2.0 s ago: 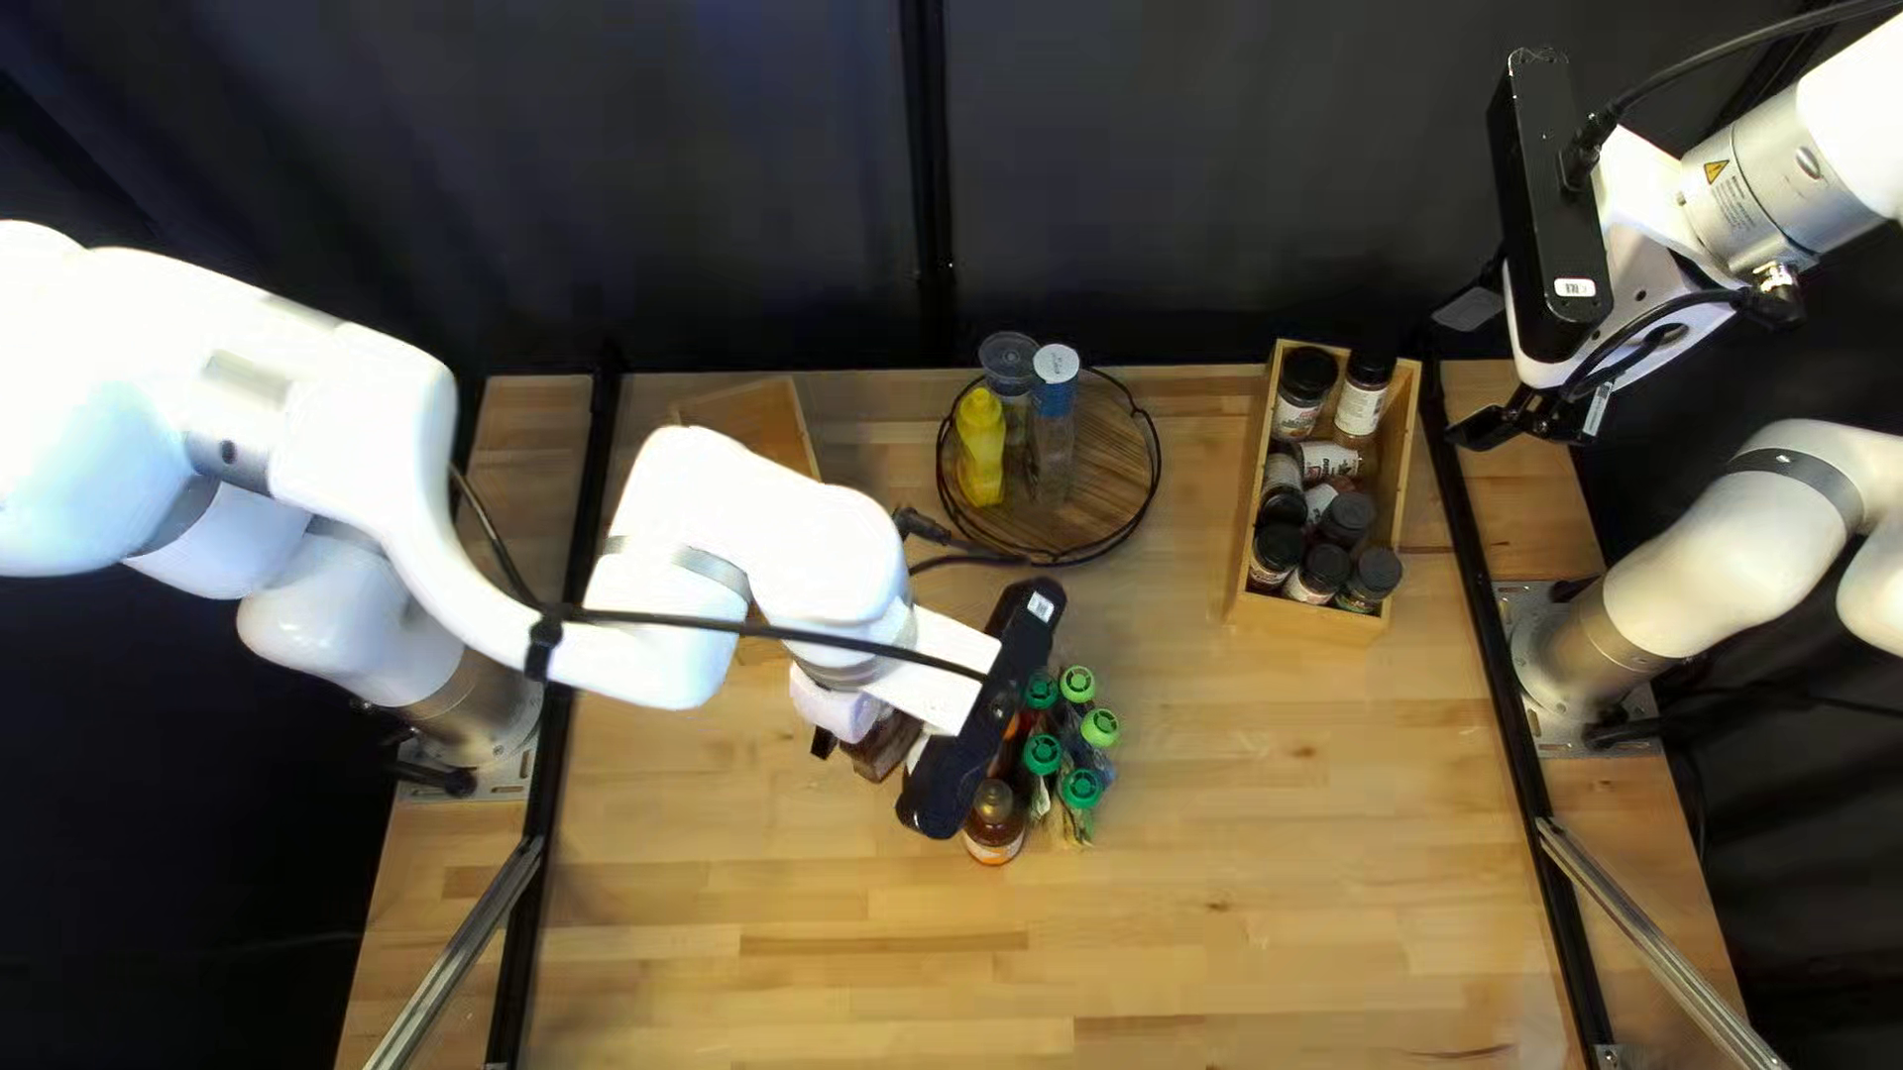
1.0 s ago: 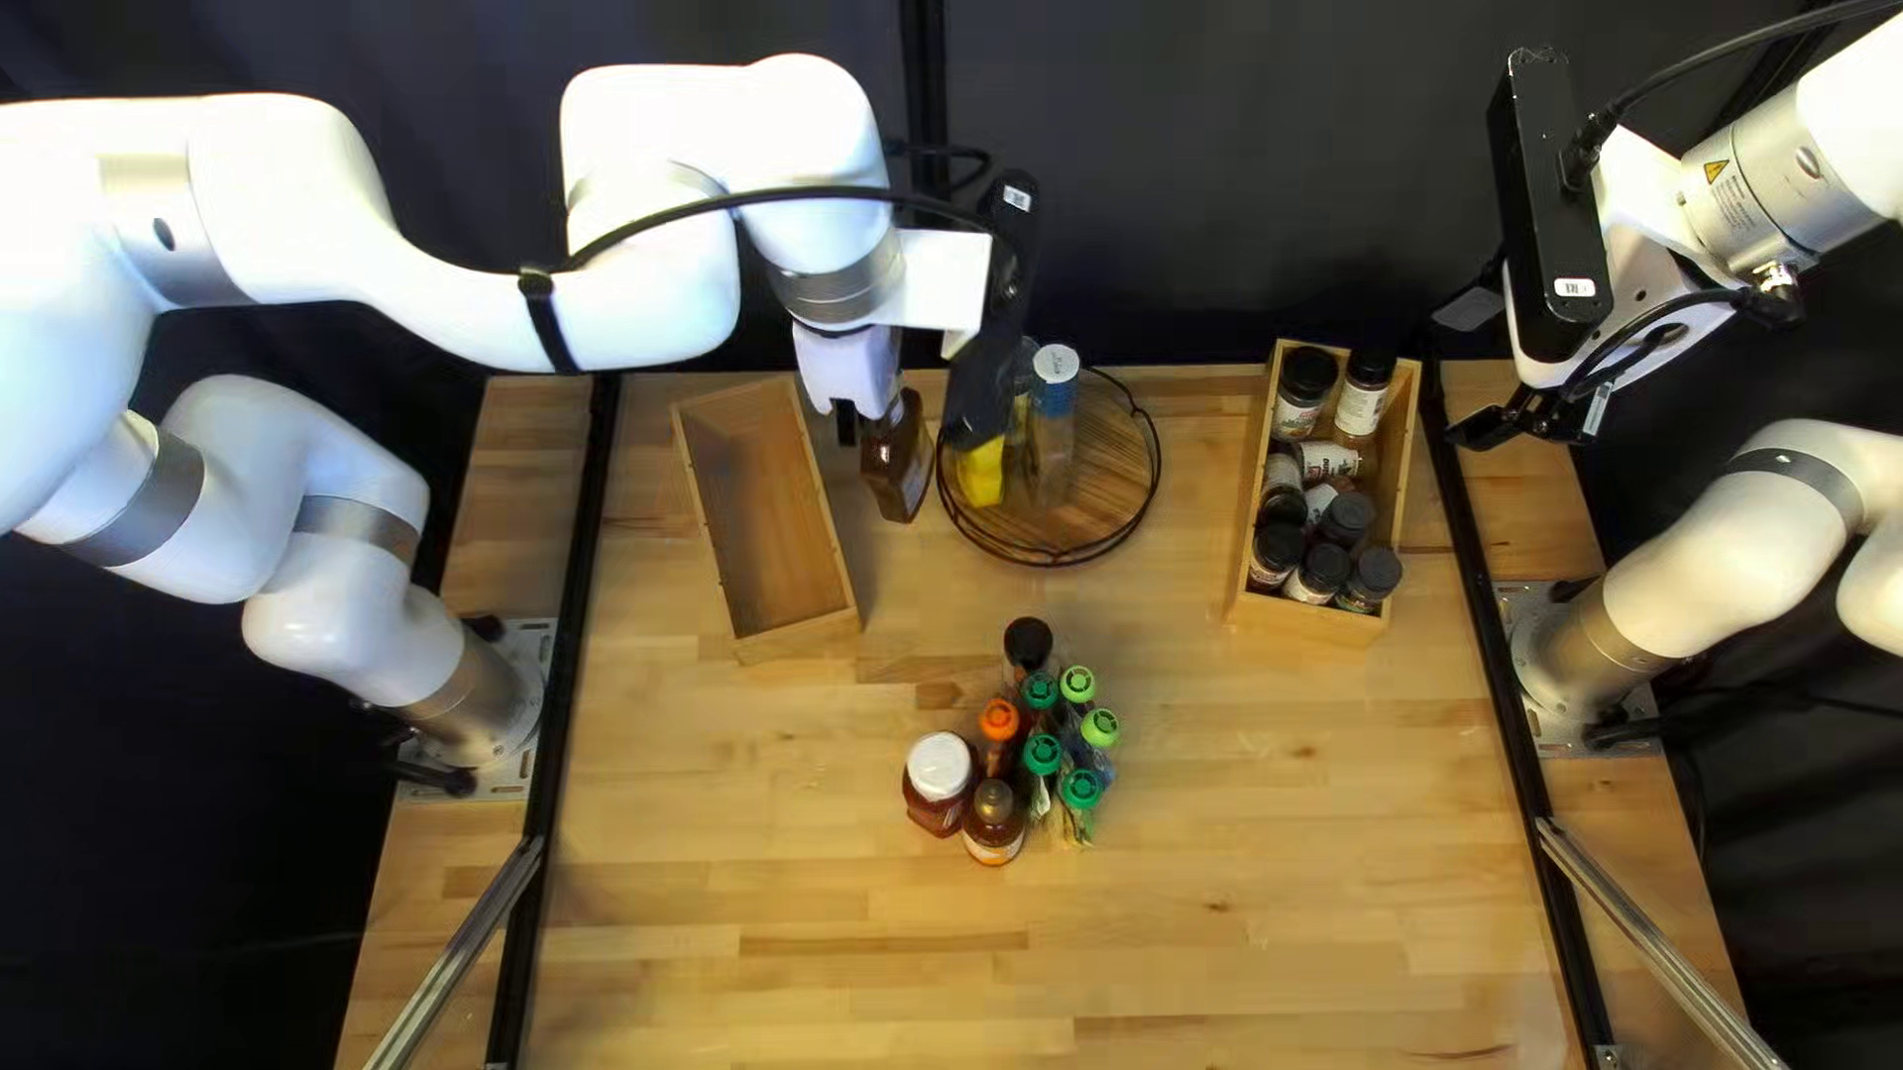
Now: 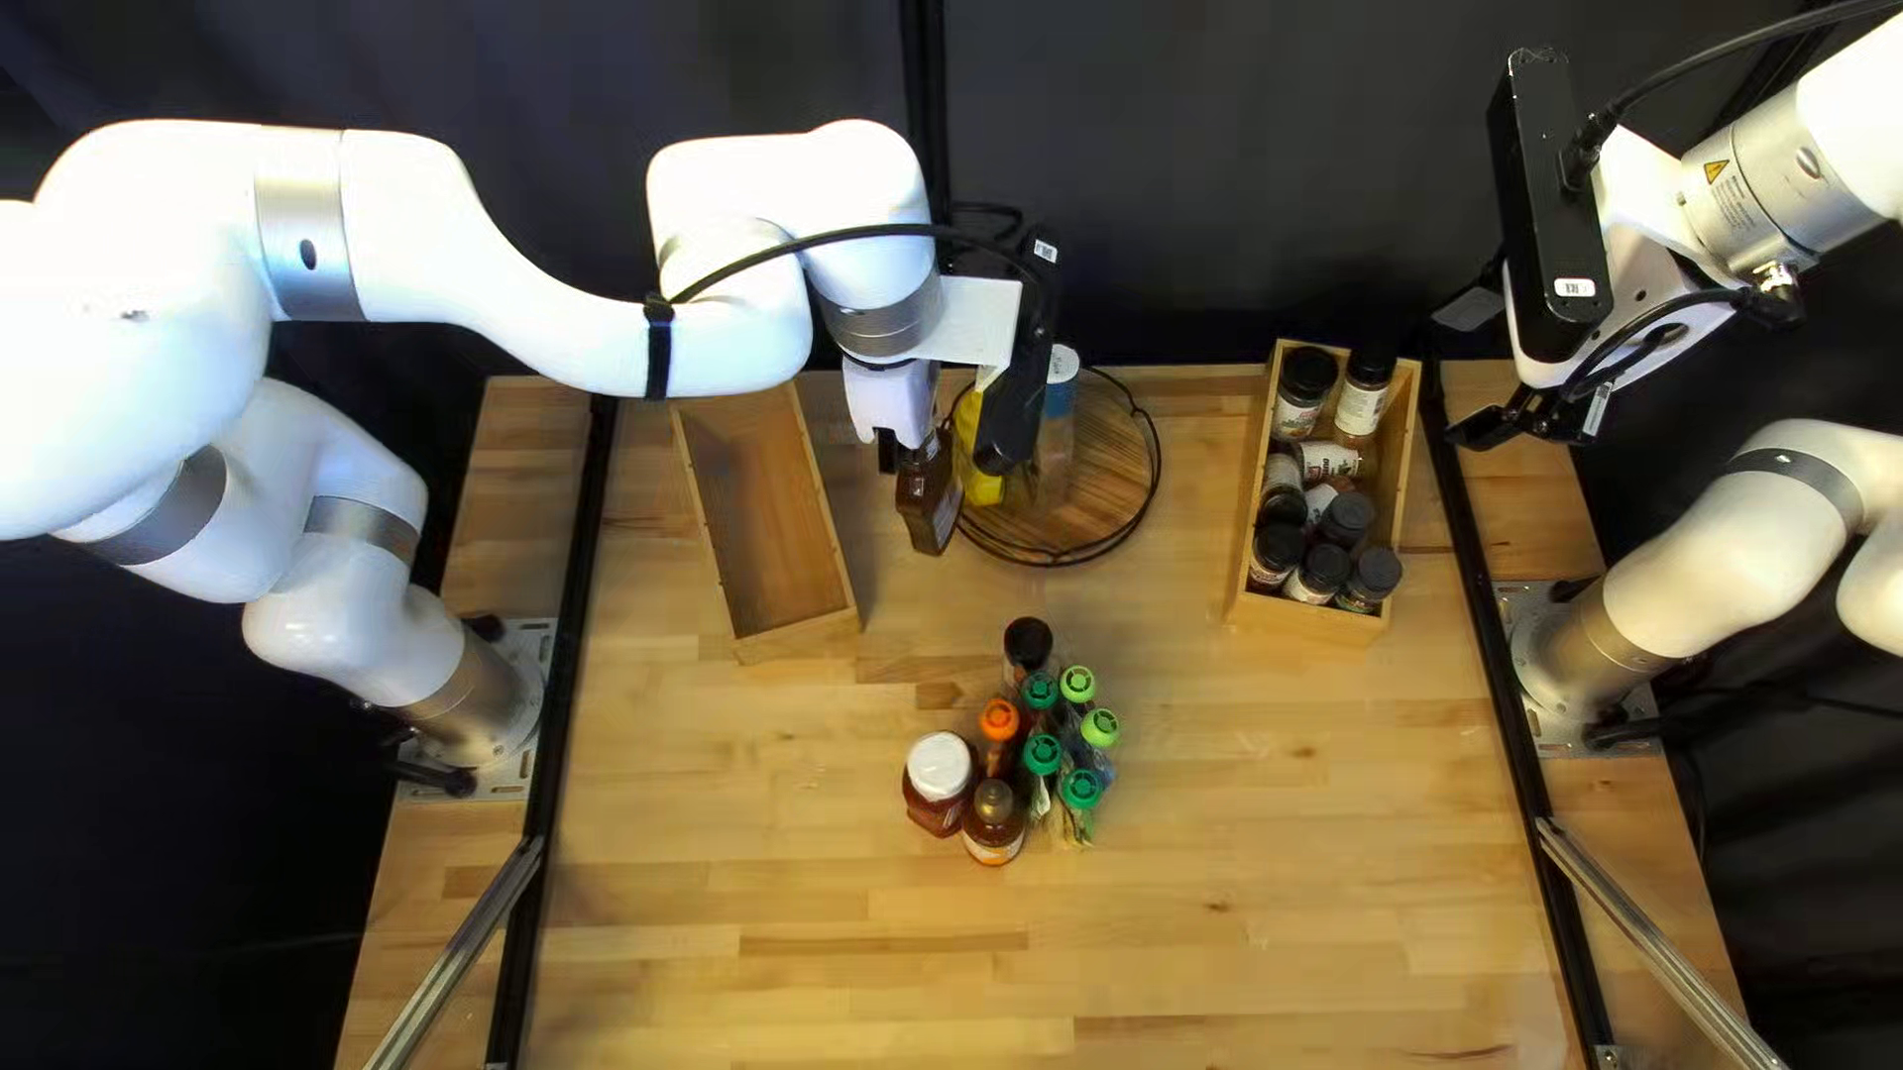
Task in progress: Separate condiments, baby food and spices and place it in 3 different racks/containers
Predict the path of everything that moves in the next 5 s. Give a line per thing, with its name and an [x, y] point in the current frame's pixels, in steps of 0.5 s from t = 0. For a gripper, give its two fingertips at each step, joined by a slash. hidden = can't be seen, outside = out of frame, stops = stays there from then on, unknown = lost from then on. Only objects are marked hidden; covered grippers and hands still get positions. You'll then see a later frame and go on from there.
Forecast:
brown bottle with gold cap: [925, 487] [946, 511] [970, 526] [1000, 525] [1011, 505] [1008, 467] stops
robot's left gripper: [912, 430]/[912, 430] [932, 462]/[932, 462] [964, 474]/[964, 474] [994, 470]/[994, 470] [1009, 448]/[1009, 448] [1003, 402]/[1003, 402] [998, 391]/[998, 391] [998, 394]/[995, 408] [1004, 357]/[987, 443] [921, 451]/[886, 549] [863, 663]/[820, 774]

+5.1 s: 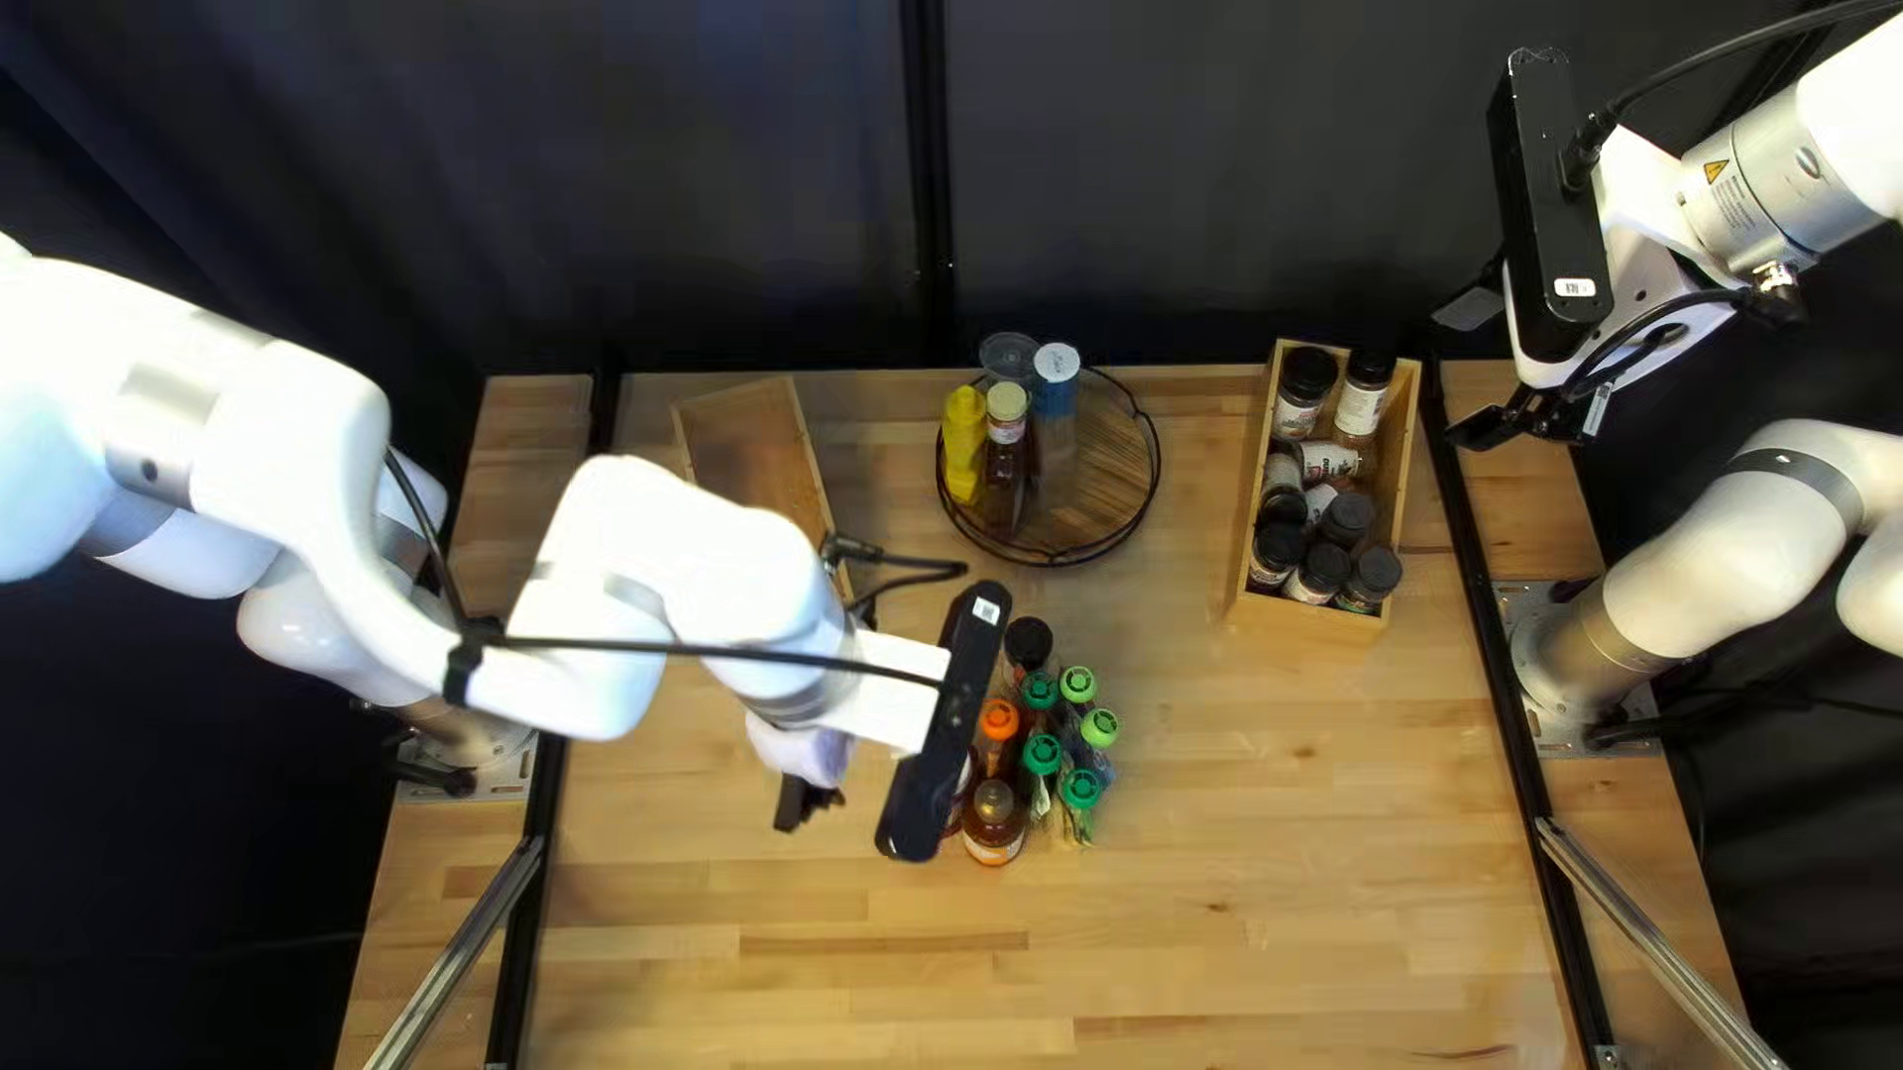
red sauce bottle with white cap: [937, 785] [937, 785] [937, 785] [913, 753] [906, 688] [971, 544] [1090, 497] [1134, 439] [1133, 395] [1124, 406] [1116, 418]
robot's left gripper: [865, 677]/[825, 789] [911, 708]/[887, 818] [949, 714]/[932, 819] [939, 764]/[939, 764] [901, 661]/[901, 661] [985, 495]/[985, 495] [1110, 442]/[1110, 442] [1150, 383]/[1150, 383] [1145, 344]/[1145, 344] [1137, 346]/[1137, 346] [1123, 364]/[1123, 364]

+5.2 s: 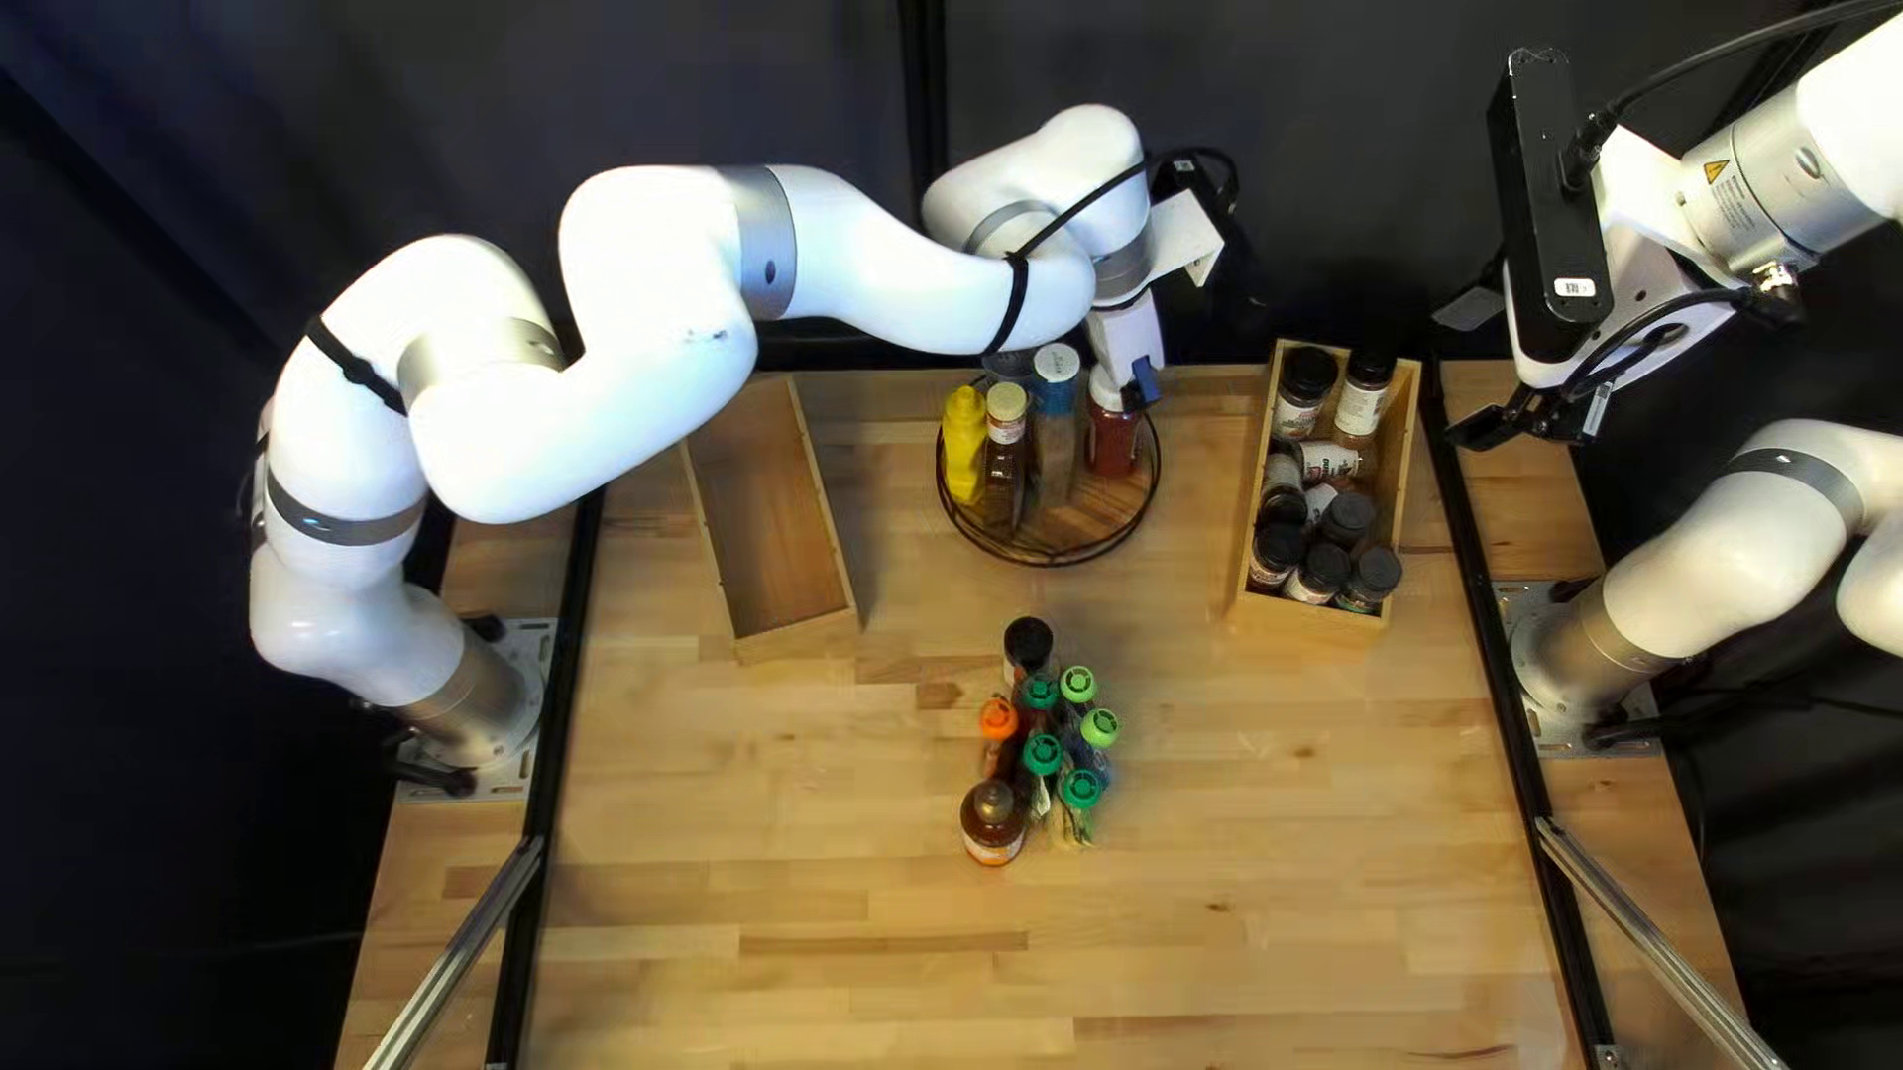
robot's left gripper: [1121, 375]/[1121, 375] [1101, 349]/[1140, 419] [1114, 354]/[1146, 438] [1040, 487]/[1021, 584] [919, 713]/[843, 810] [932, 728]/[844, 808] [1000, 742]/[913, 814] [1014, 768]/[926, 837] [998, 800]/[971, 821] [976, 799]/[976, 799] [936, 651]/[936, 651]

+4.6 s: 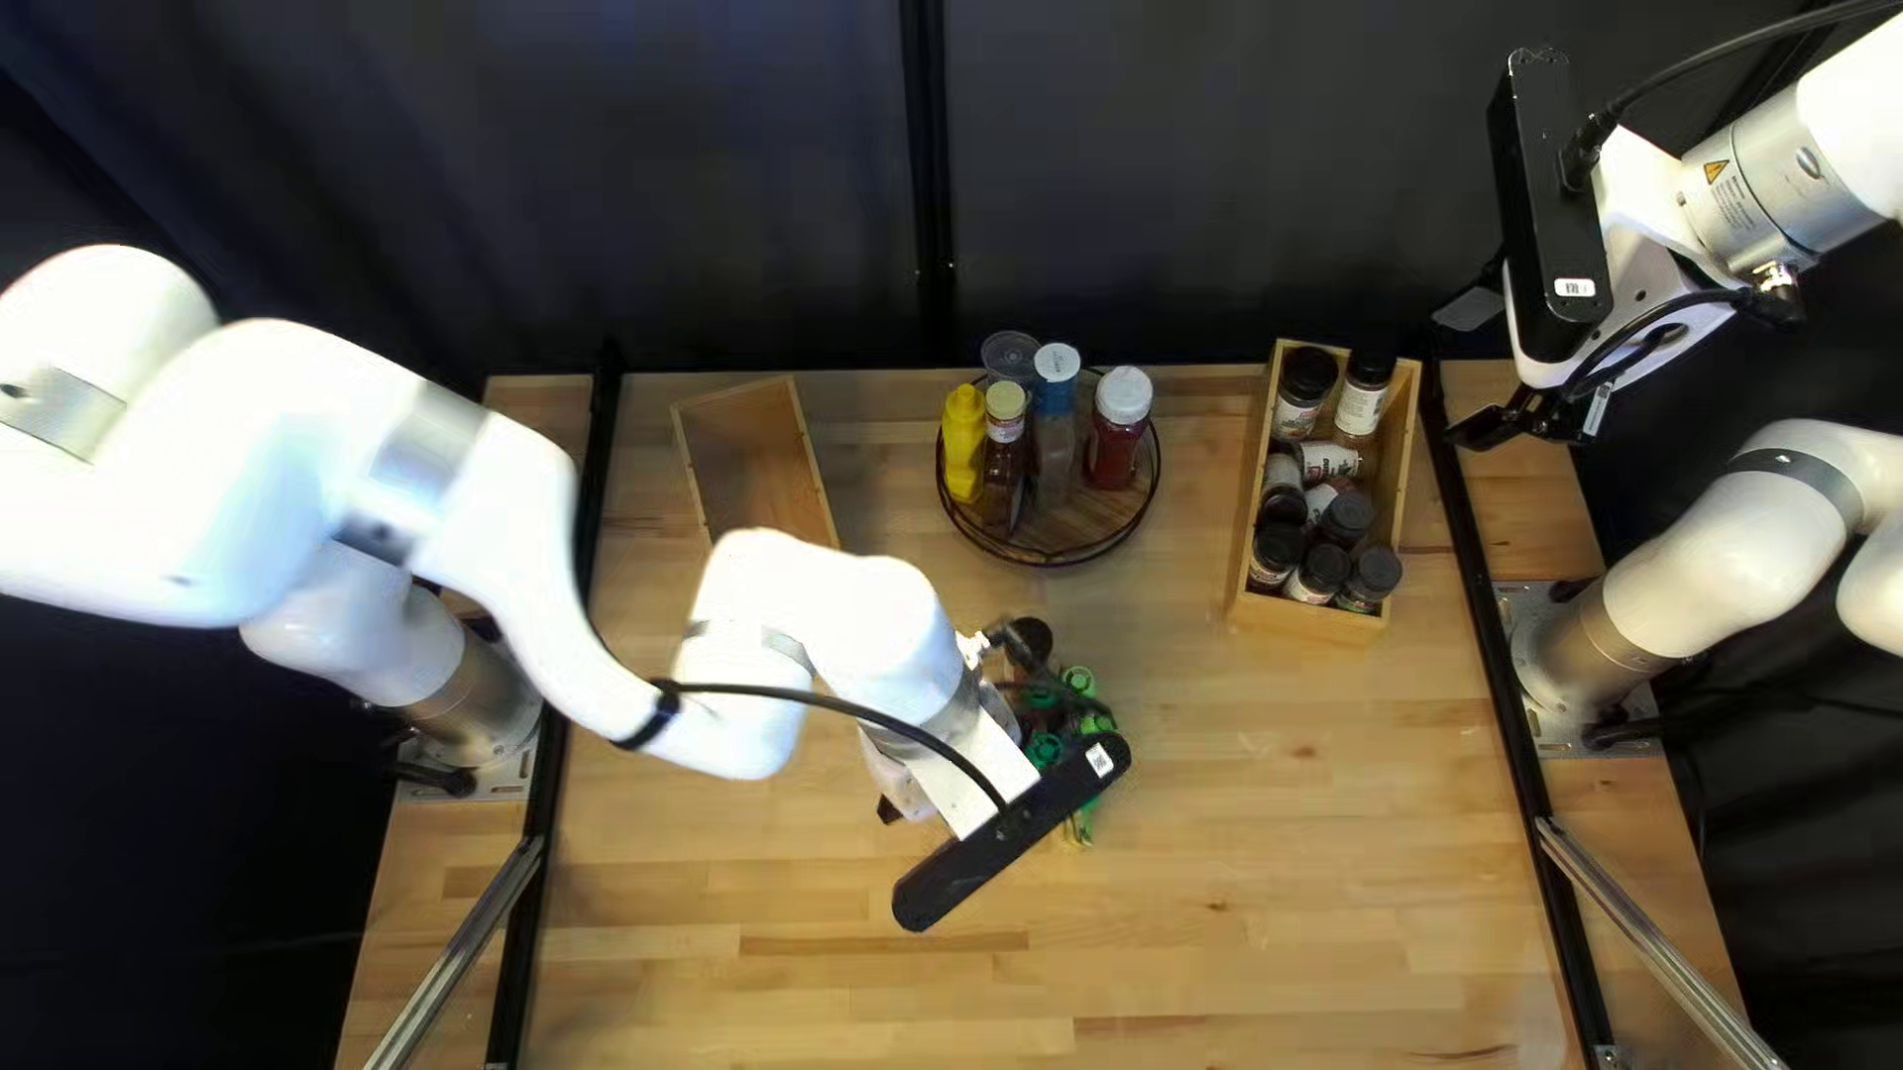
robot's left gripper: [970, 791]/[970, 791] [942, 622]/[942, 622] [1063, 473]/[1063, 473] [1094, 468]/[1094, 468] [1105, 479]/[1105, 479] [1102, 477]/[1102, 477] [1094, 472]/[1090, 478] [1109, 441]/[1072, 488] [1117, 426]/[1057, 501] [1075, 497]/[1009, 577] [966, 585]/[935, 691]

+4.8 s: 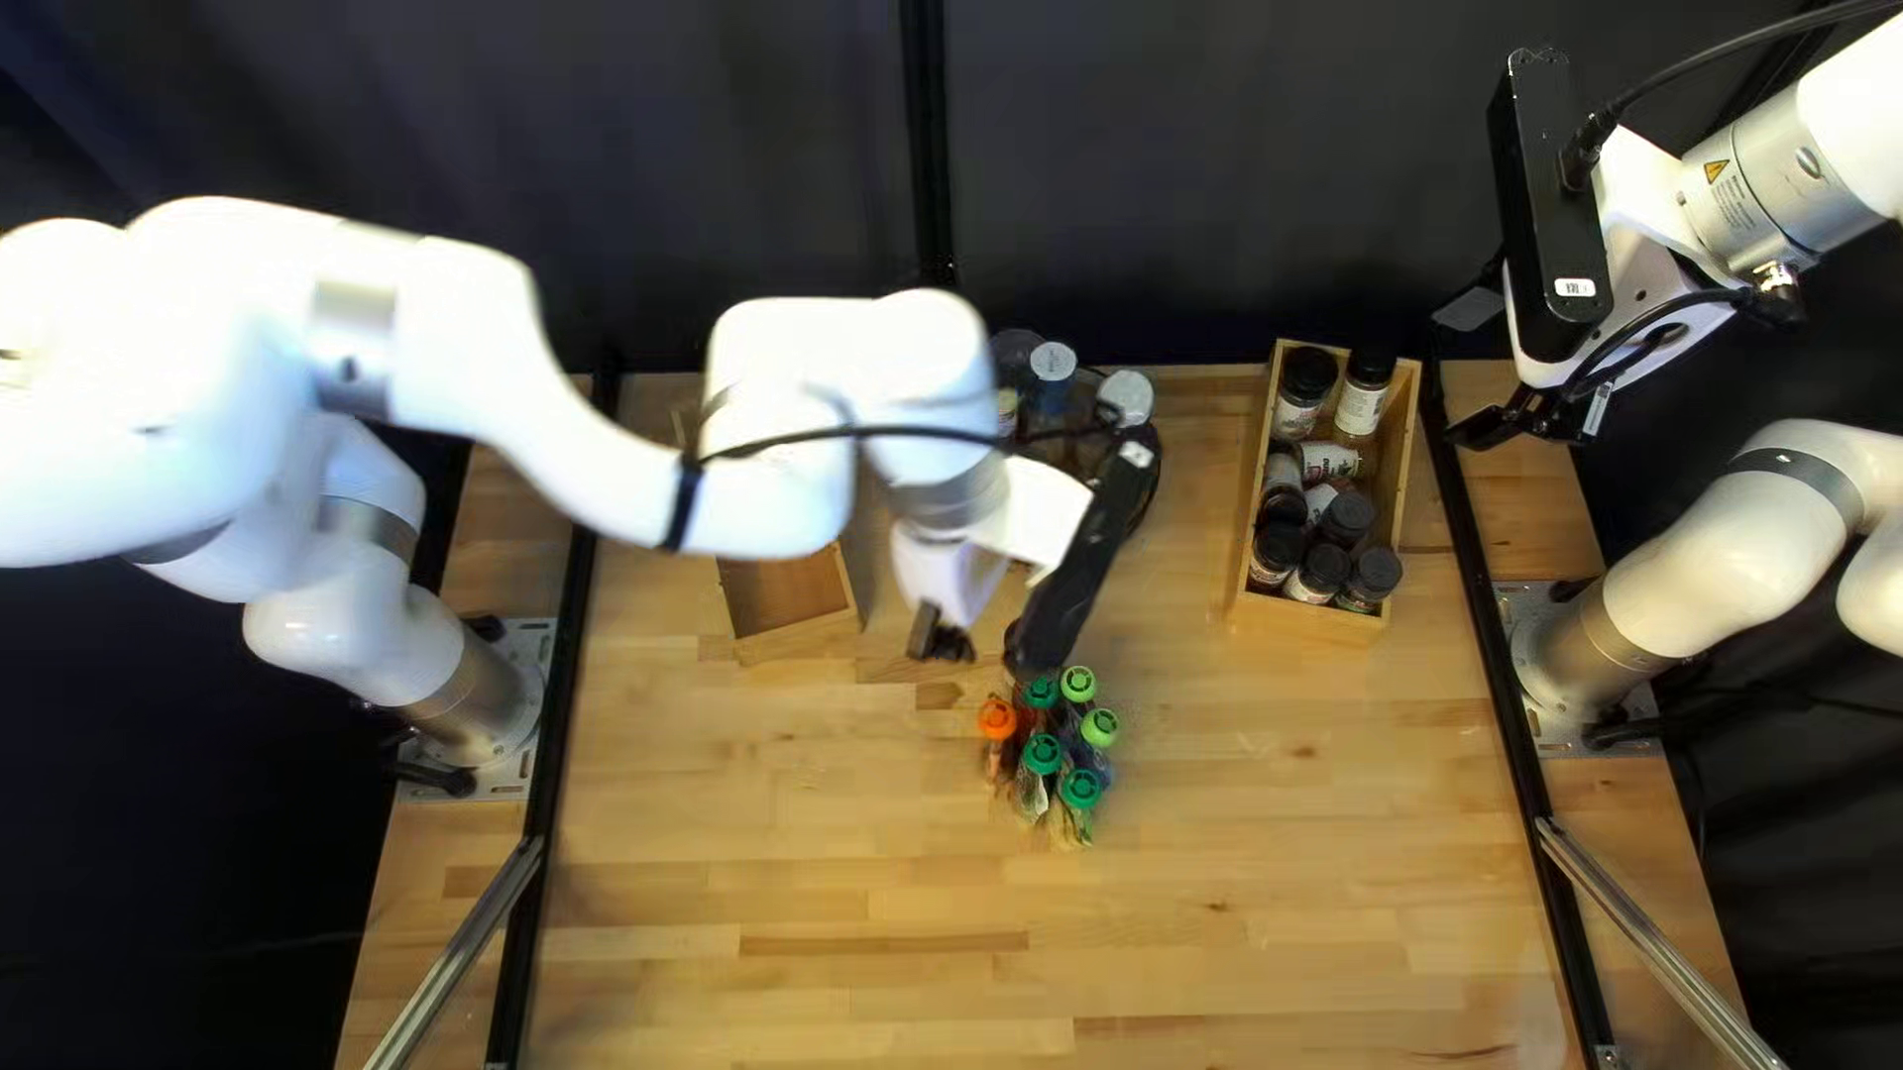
baby food pouch with orange cap: [996, 743] [996, 743] [996, 743] [986, 730] [918, 647] [789, 473] [768, 417] [769, 419] hidden hidden [770, 425]
robot's left gripper: [1006, 547]/[958, 644] [965, 627]/[944, 734] [998, 656]/[984, 758] [992, 711]/[992, 711] [918, 636]/[918, 636] [780, 440]/[780, 444] [754, 377]/[754, 378] [753, 342]/[760, 422] [787, 378]/[792, 466] [922, 583]/[901, 681] [979, 681]/[966, 786]

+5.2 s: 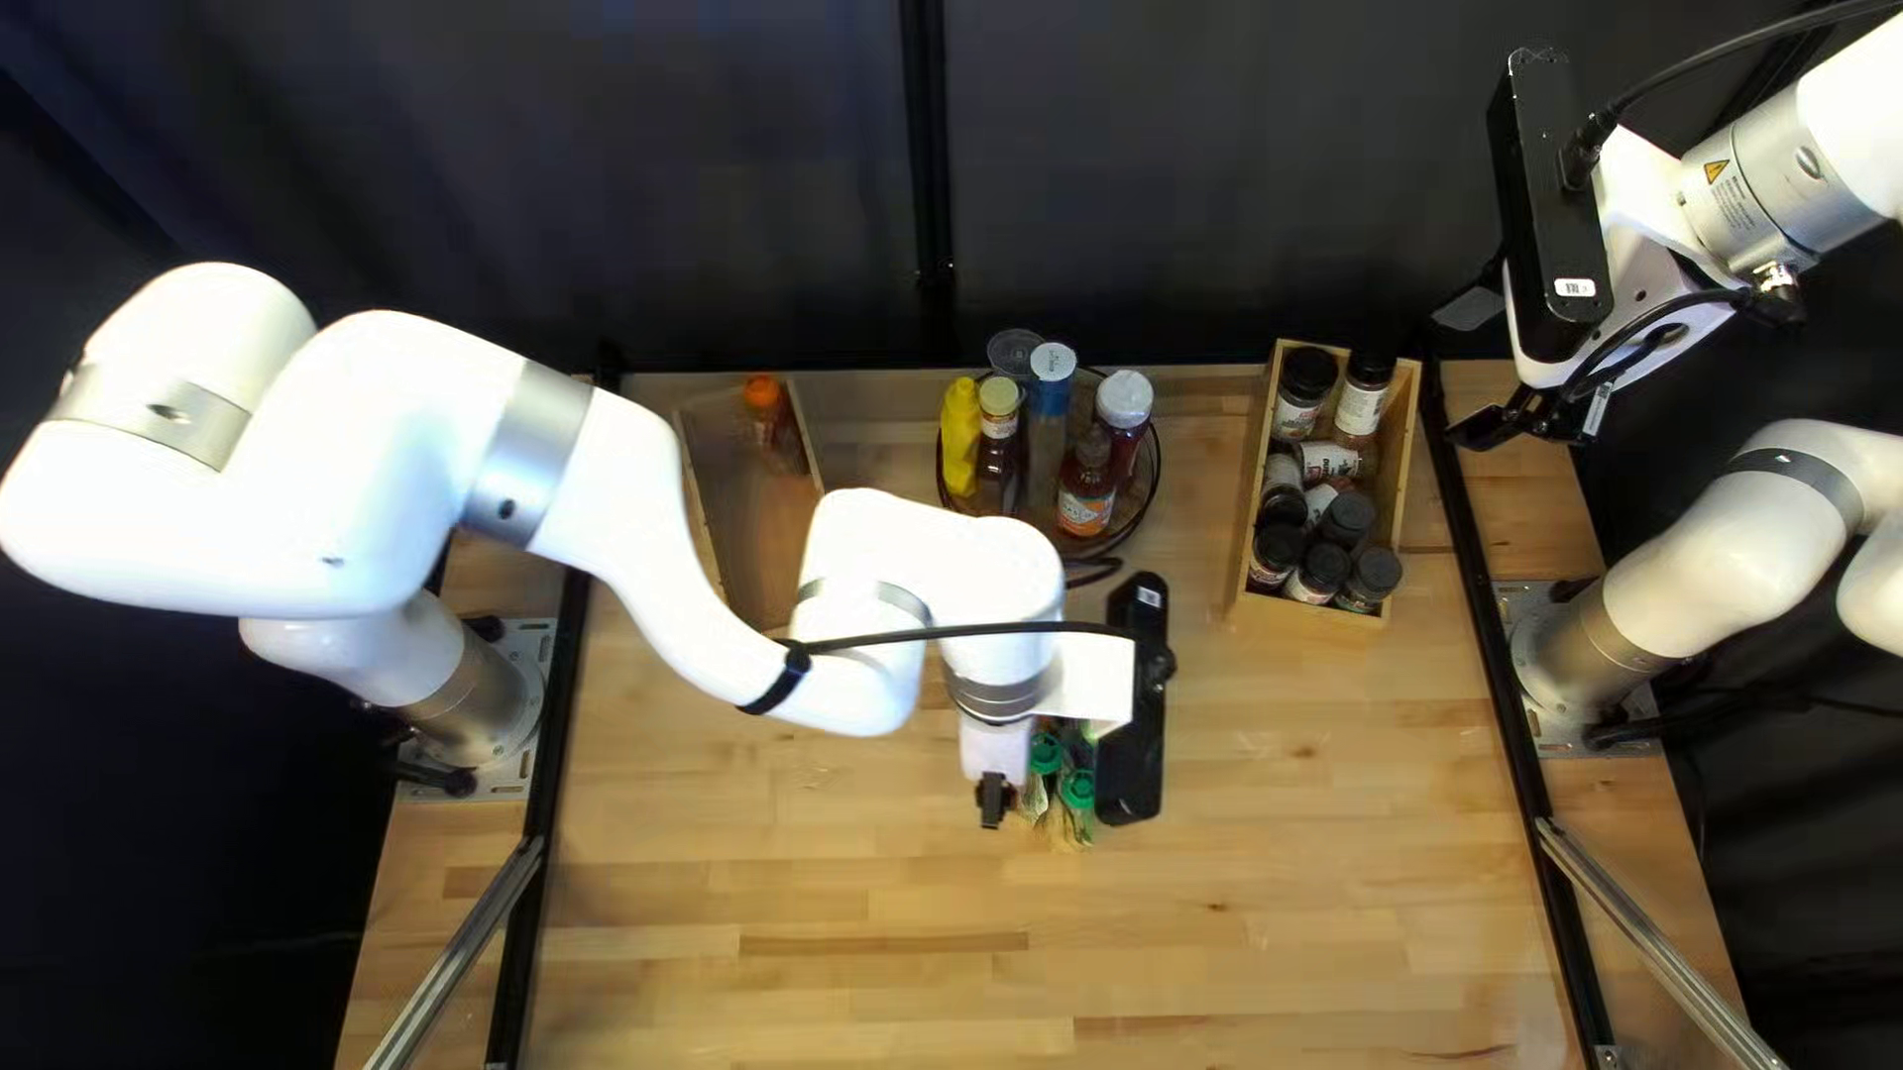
baby food pouch with green cap: [1038, 779] [1038, 779] [1006, 770] [874, 689] [802, 598] [753, 509] [728, 461] [723, 446] hidden [717, 440] [717, 440]
robot's left gripper: [1006, 690]/[996, 795] [1042, 753]/[1041, 763] [1020, 756]/[1020, 756] [871, 667]/[871, 667] [769, 526]/[769, 526] [736, 464]/[736, 467] [712, 417]/[715, 429] [707, 393]/[725, 478] [822, 508]/[812, 604] [942, 605]/[915, 704] [1007, 642]/[979, 739]

